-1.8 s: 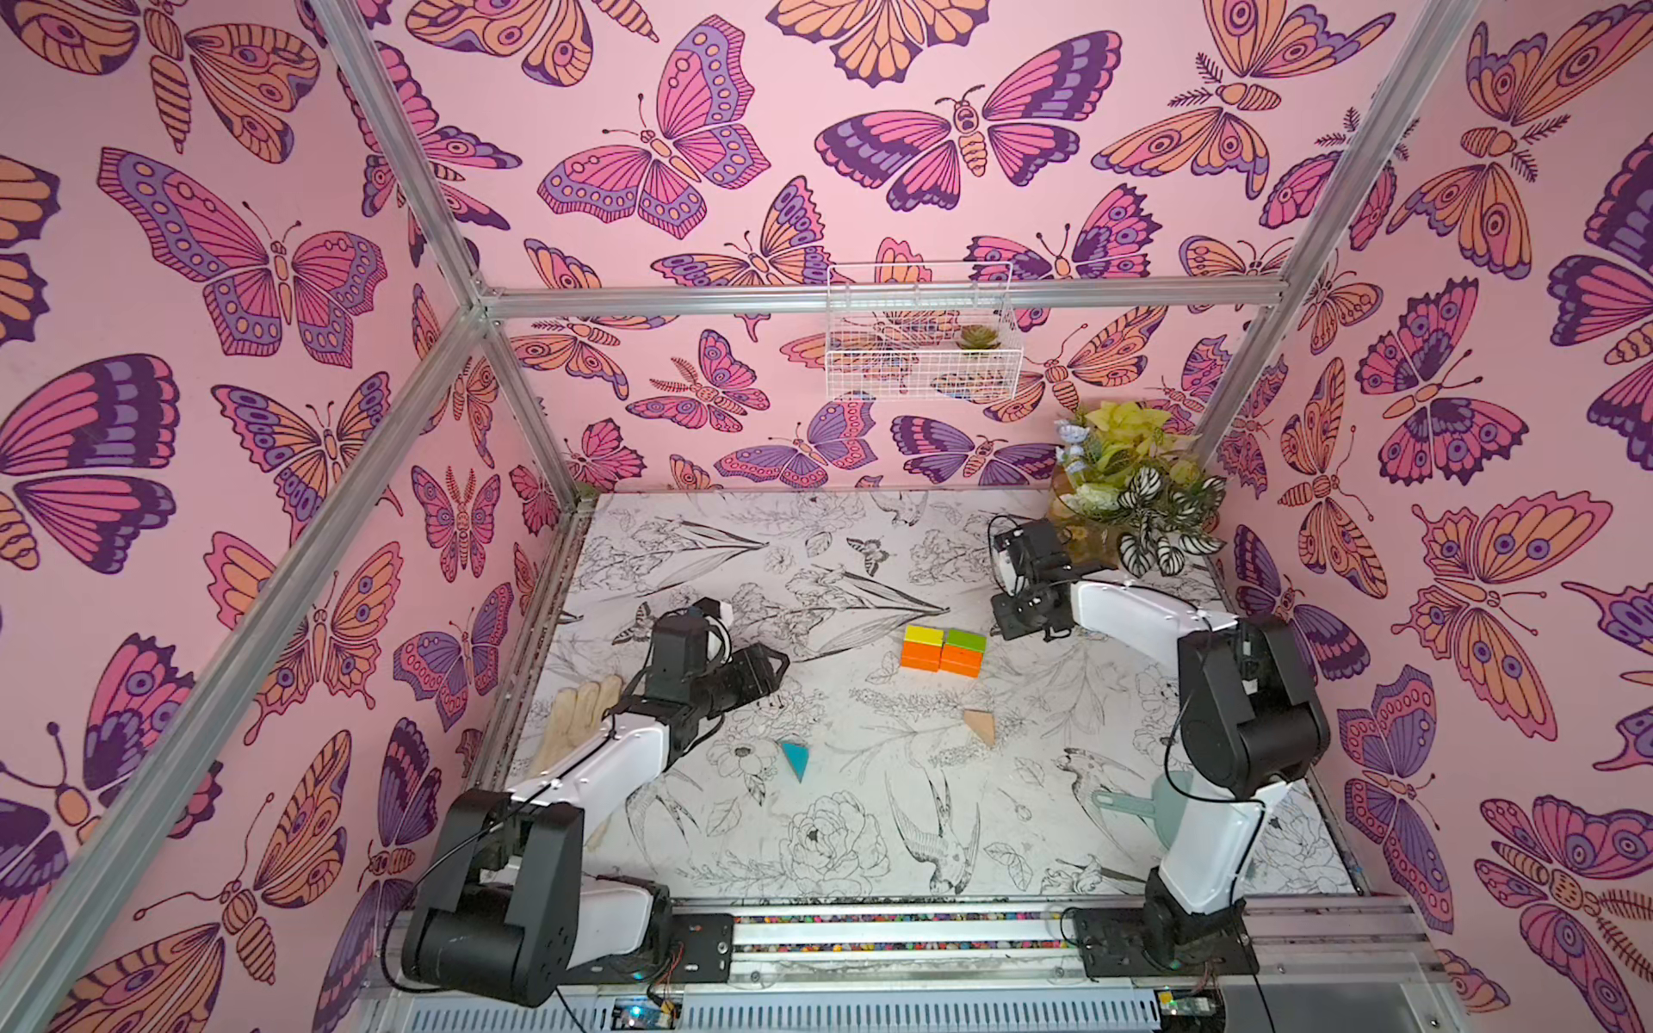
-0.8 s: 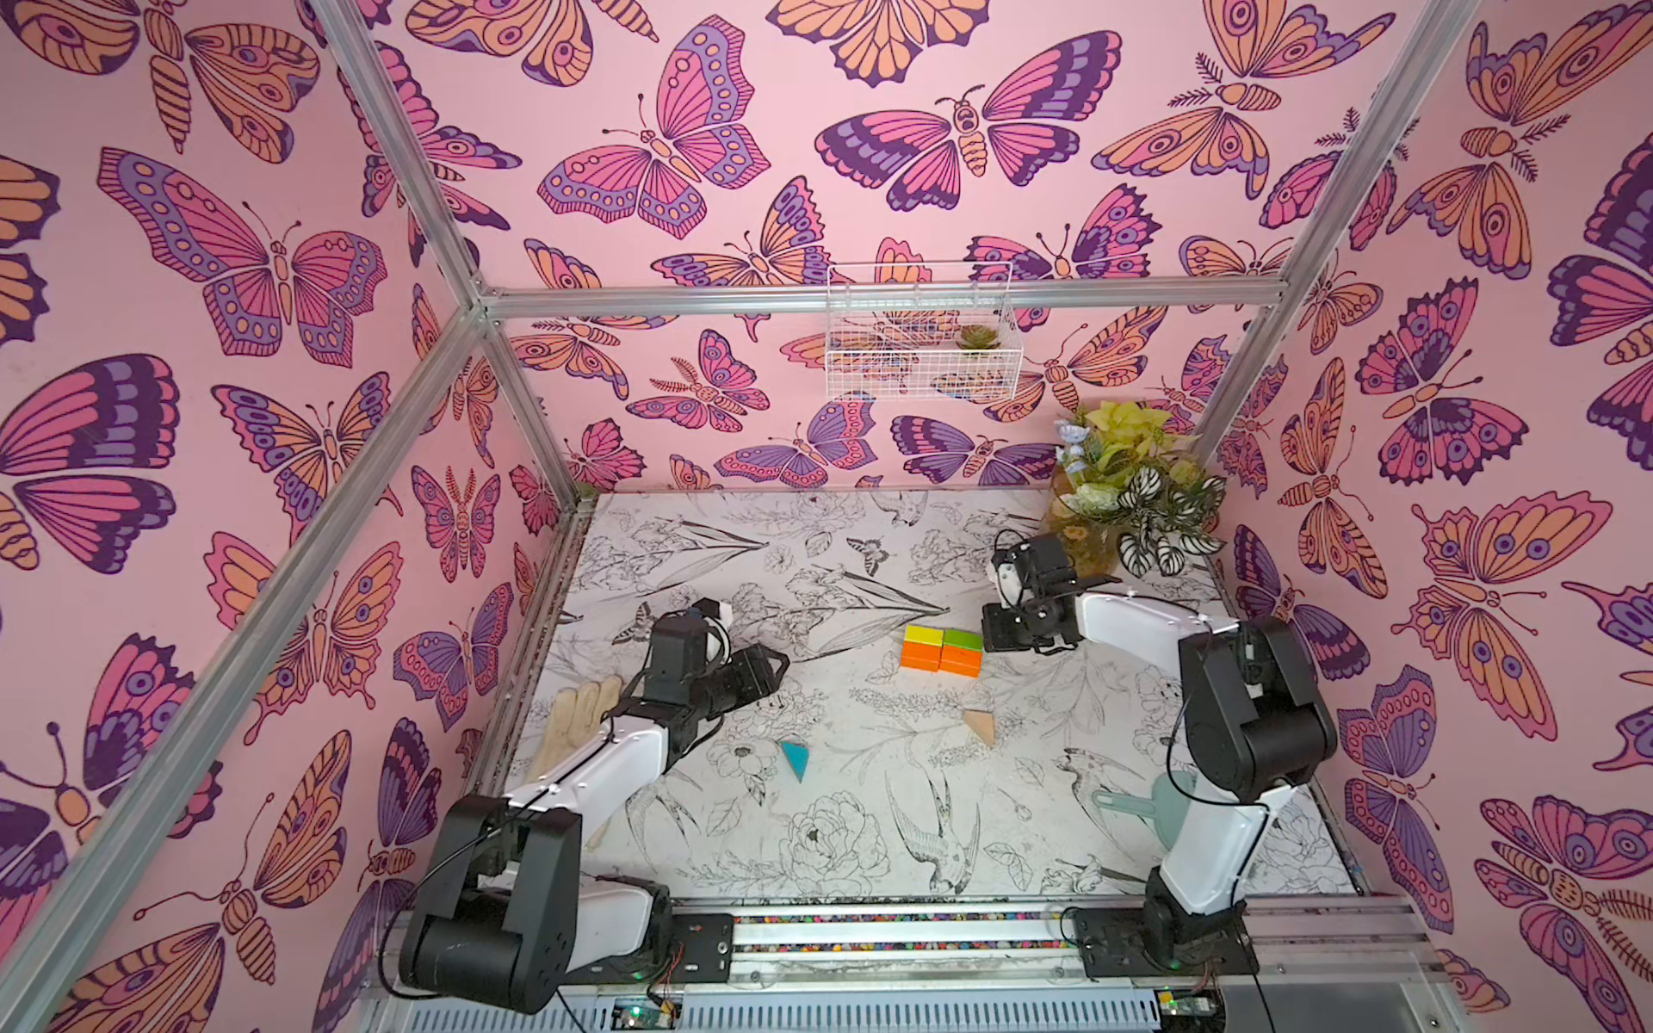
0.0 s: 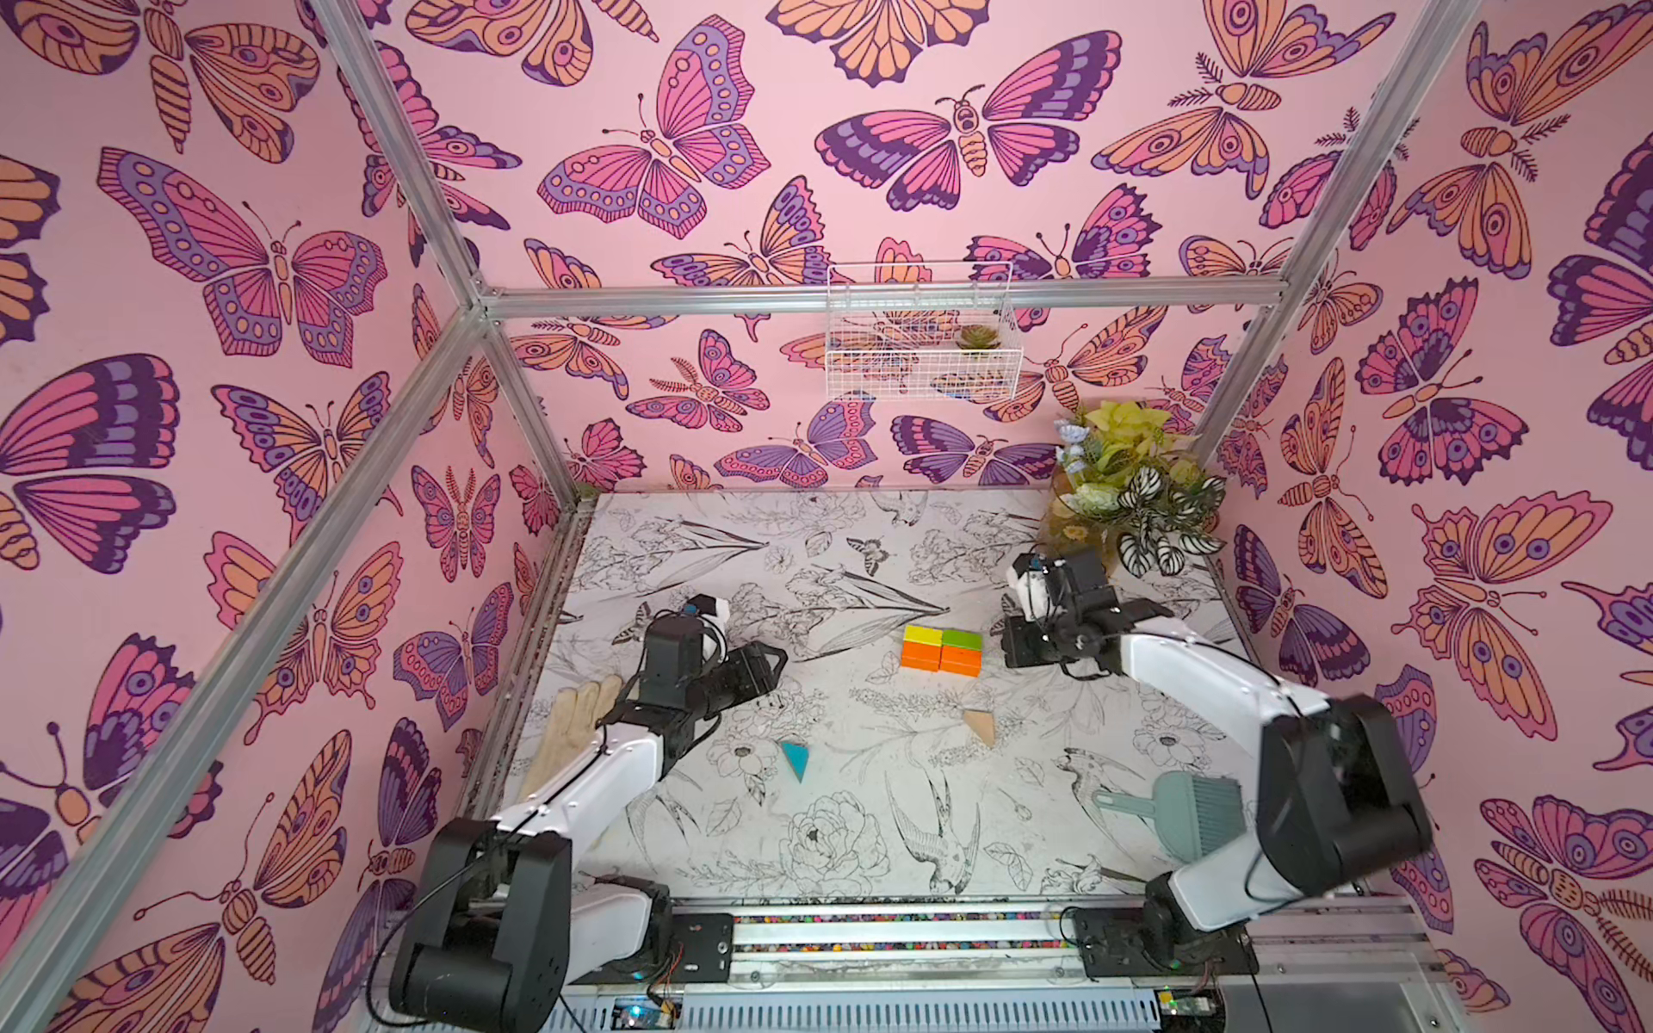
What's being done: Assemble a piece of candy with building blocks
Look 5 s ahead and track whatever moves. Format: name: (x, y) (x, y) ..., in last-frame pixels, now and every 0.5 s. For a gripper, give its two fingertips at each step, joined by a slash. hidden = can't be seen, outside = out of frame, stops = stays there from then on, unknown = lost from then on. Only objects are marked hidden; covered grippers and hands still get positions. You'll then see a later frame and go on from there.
robot's left gripper: (758, 667)/(786, 655) (743, 645)/(772, 636) (733, 634)/(764, 626) (722, 632)/(753, 623) (726, 639)/(759, 630) stops
robot's right gripper: (1001, 644)/(1002, 644) (964, 629)/(1007, 613) (1015, 565)/(1028, 560) (984, 616)/(1017, 598) (967, 688)/(1004, 658) (964, 707)/(1001, 672) (963, 718)/(993, 690) (966, 726)/(991, 702) (970, 733)/(992, 713) (973, 734)/(989, 719) (930, 694)/(943, 681)

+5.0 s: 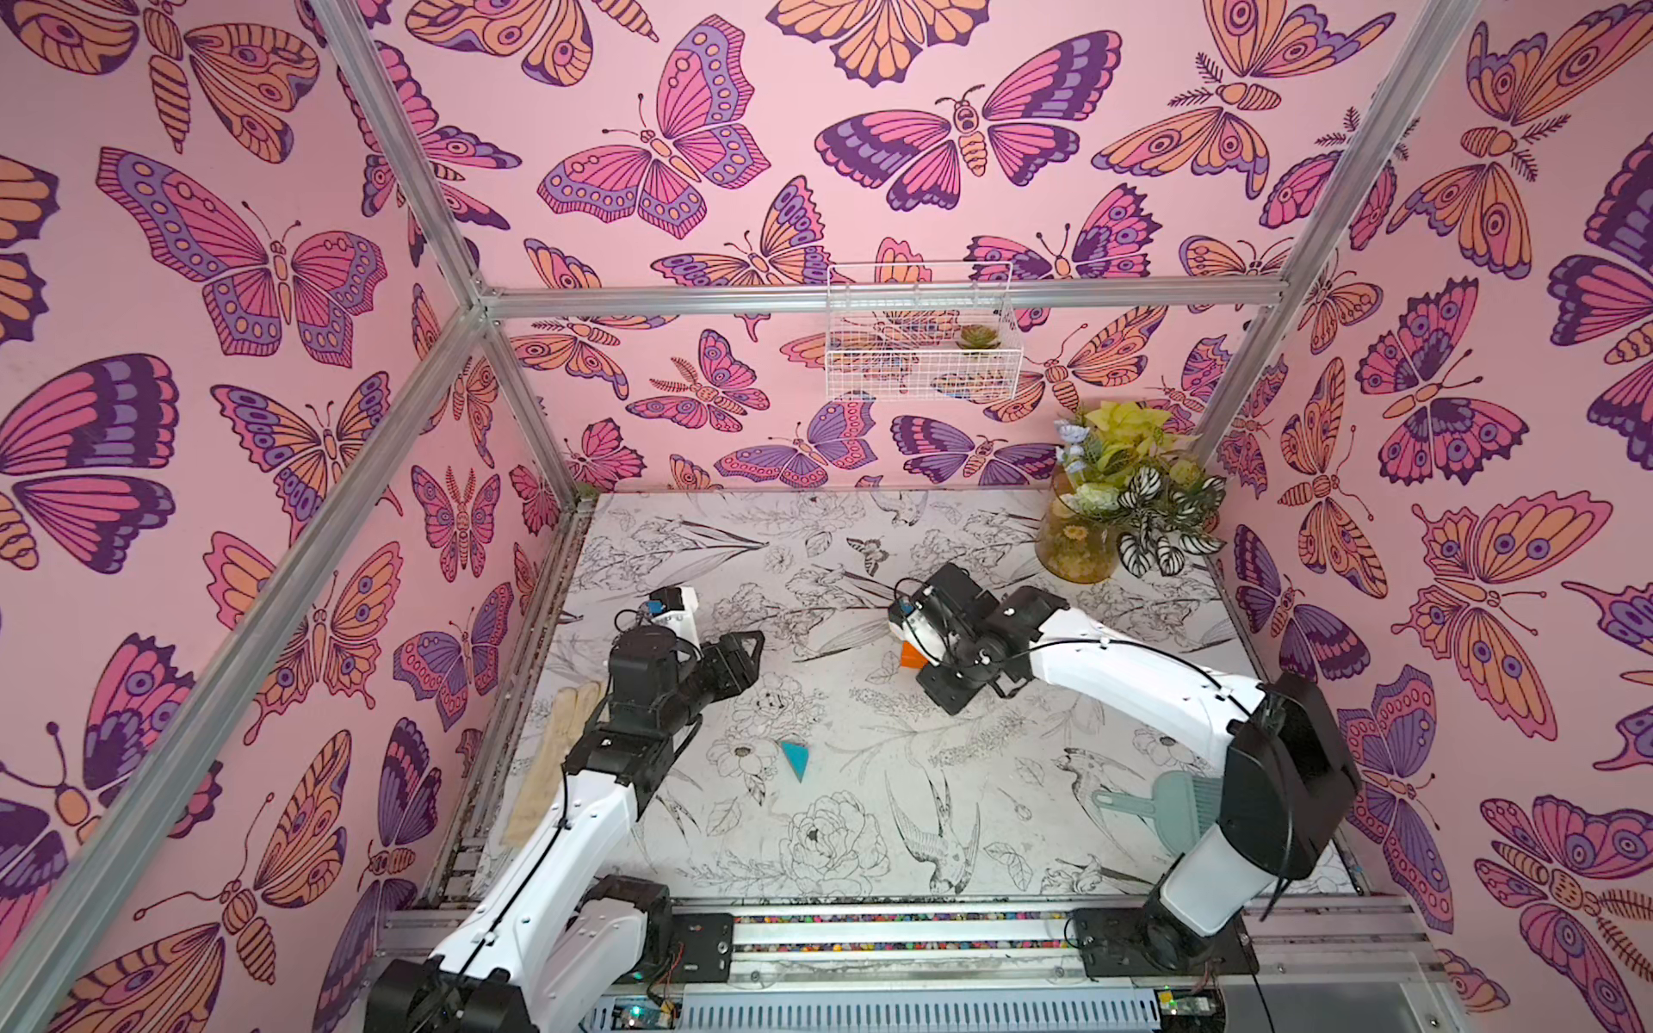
robot's left gripper: (730, 646)/(761, 635) (717, 648)/(749, 637) (712, 651)/(744, 638) (715, 655)/(746, 641) (717, 657)/(747, 643) (719, 660)/(749, 646) (767, 651)/(799, 644) (831, 663)/(868, 669) (854, 659)/(890, 661) stops
robot's right gripper: (931, 694)/(943, 681) (837, 653)/(852, 644) (843, 638)/(859, 631) (861, 649)/(879, 645) (861, 657)/(878, 655) (854, 657)/(882, 655) (889, 578)/(923, 575) (1055, 583)/(1092, 589) (1059, 603)/(1095, 609) stops

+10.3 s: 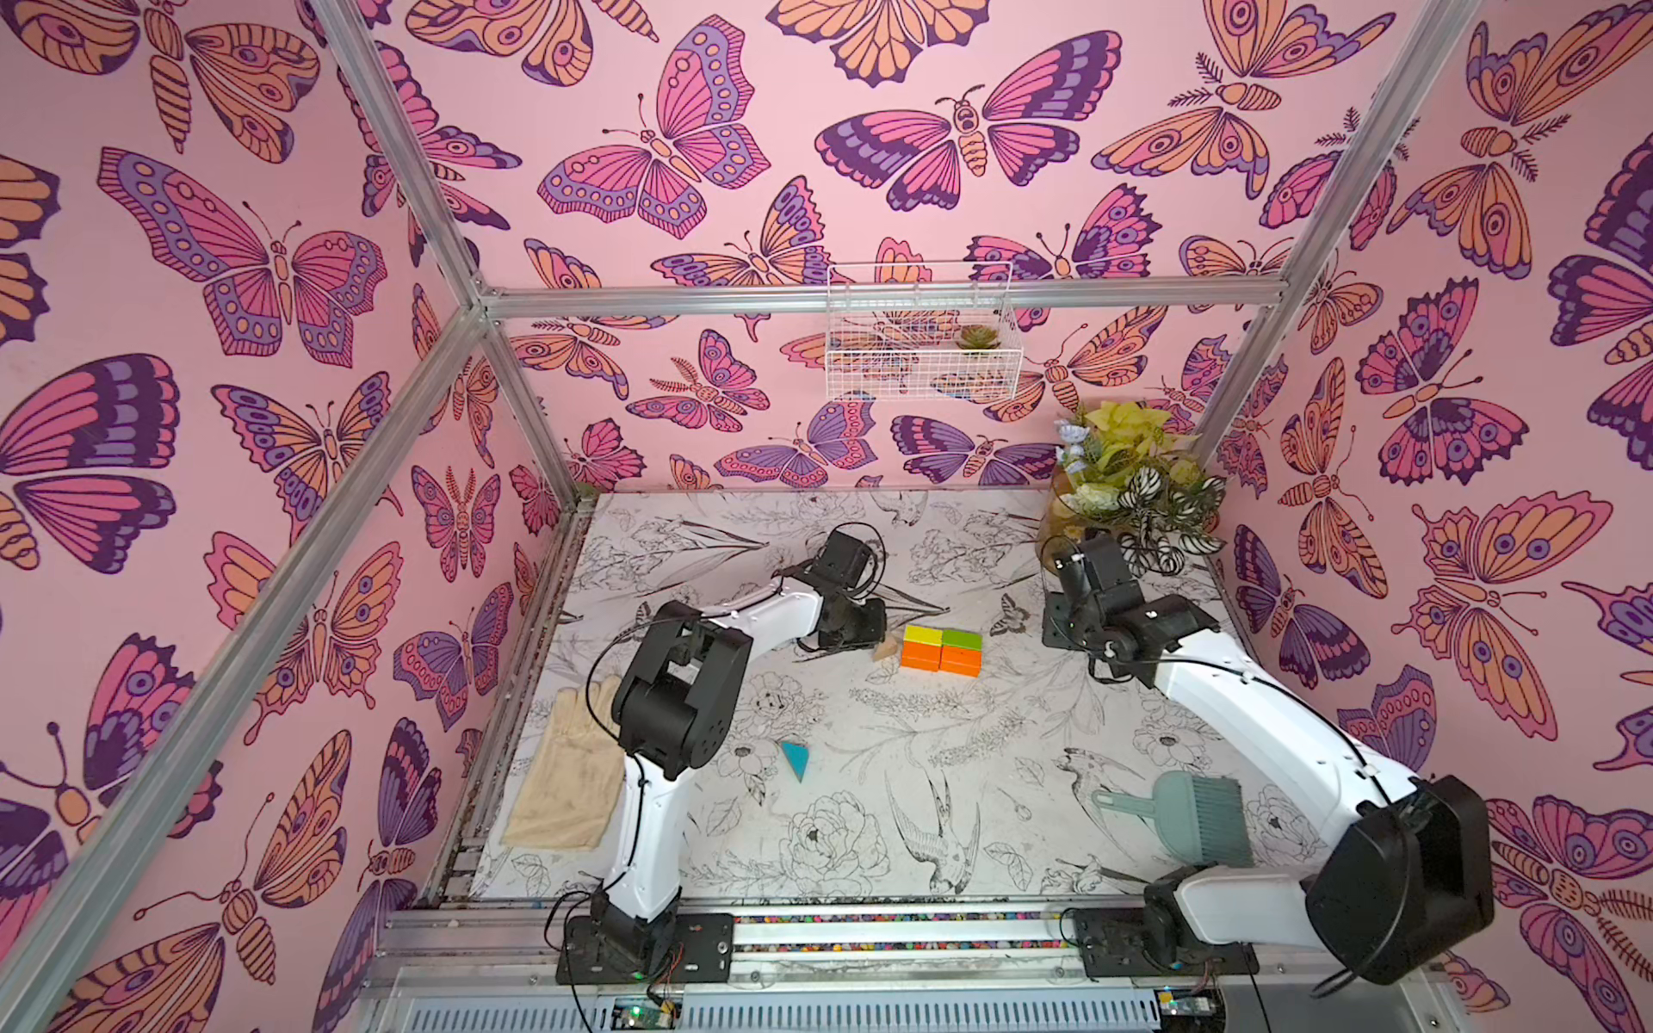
robot's left gripper: (879, 639)/(883, 639) (844, 658)/(864, 659) (864, 674)/(885, 678) (866, 674)/(884, 678) (872, 665)/(886, 669) stops

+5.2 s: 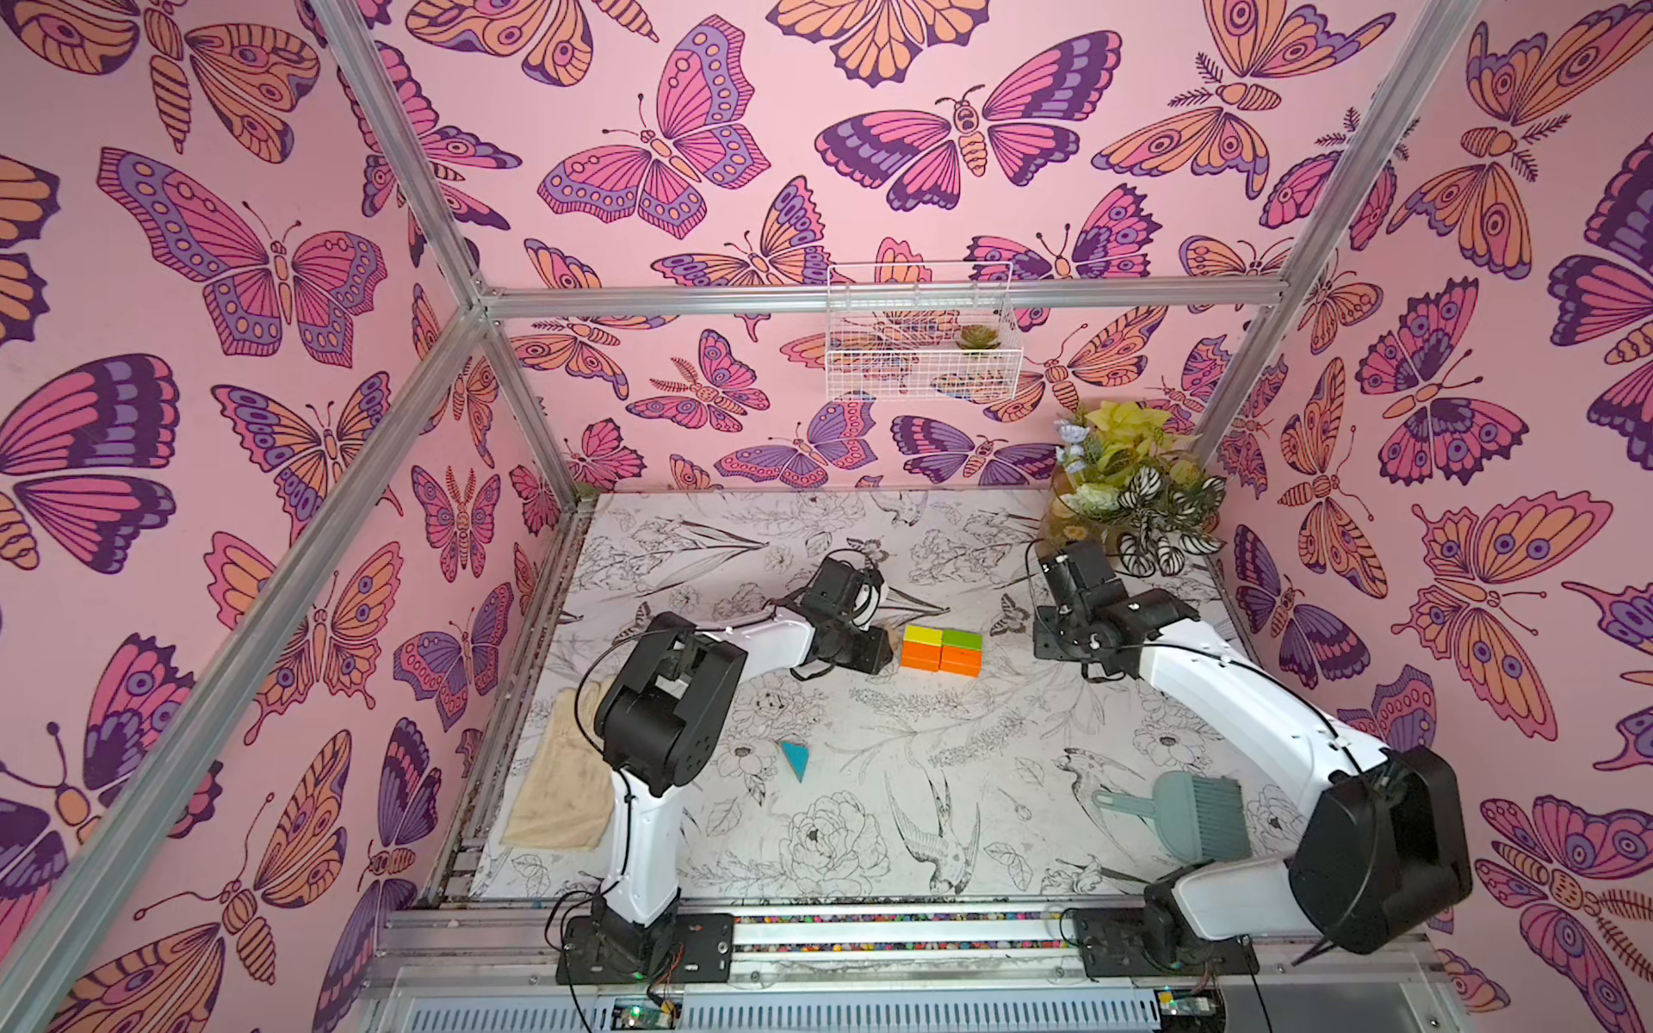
robot's left gripper: (877, 654)/(895, 658) (868, 608)/(897, 616) (678, 644)/(717, 626) (642, 676)/(680, 648) (638, 679)/(675, 649) (634, 679)/(670, 649) (634, 683)/(669, 652) (635, 684)/(671, 654) (648, 683)/(682, 654) (658, 672)/(691, 645) (661, 670)/(694, 644)
robot's right gripper: (1042, 635)/(1077, 637) (987, 628)/(1022, 622) (809, 713)/(834, 688) (781, 764)/(811, 726) (784, 771)/(812, 735) (787, 770)/(810, 741) (790, 762)/(808, 740) (794, 758)/(806, 741) (883, 679)/(898, 667) (1039, 640)/(1058, 638) (1022, 631)/(1041, 633)

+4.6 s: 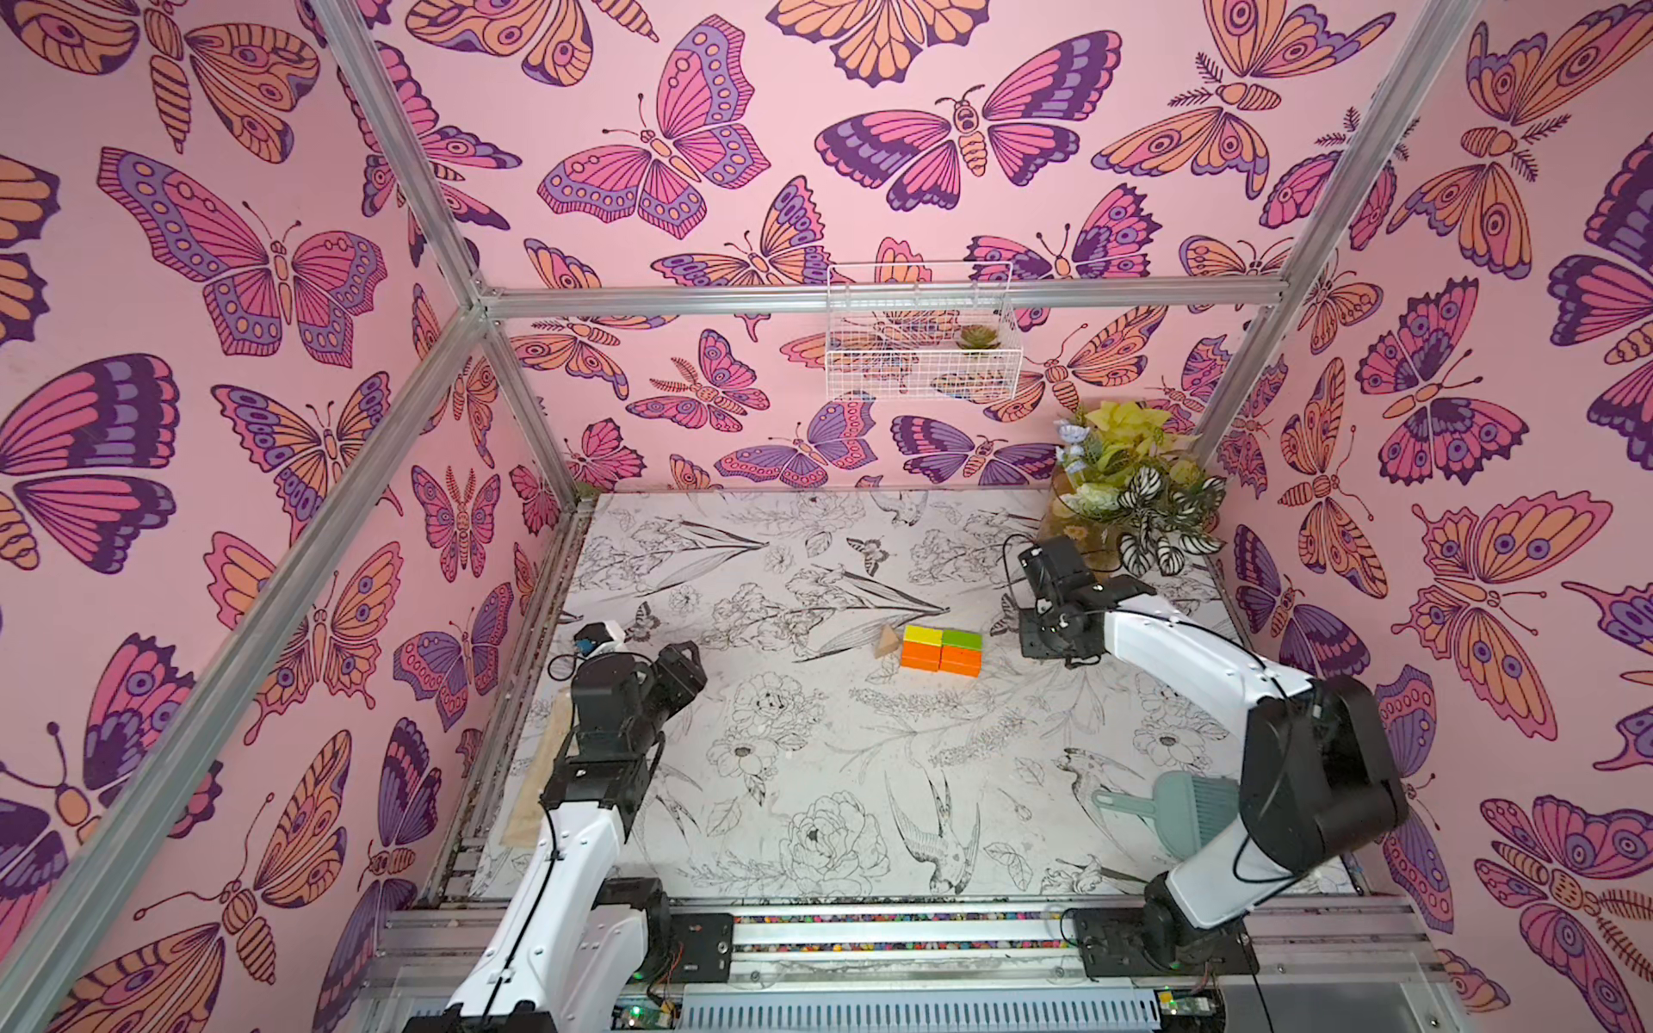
robot's right gripper: (1037, 640)/(1057, 640) (1020, 626)/(1039, 629) (1016, 627)/(1038, 632) (1043, 611)/(1053, 613) (1039, 665)/(1040, 665) (1015, 645)/(1016, 645) (997, 598)/(998, 599) (1042, 573)/(1043, 573) (1027, 598)/(1028, 599) (1030, 629)/(1031, 629) (1010, 608)/(1034, 610)

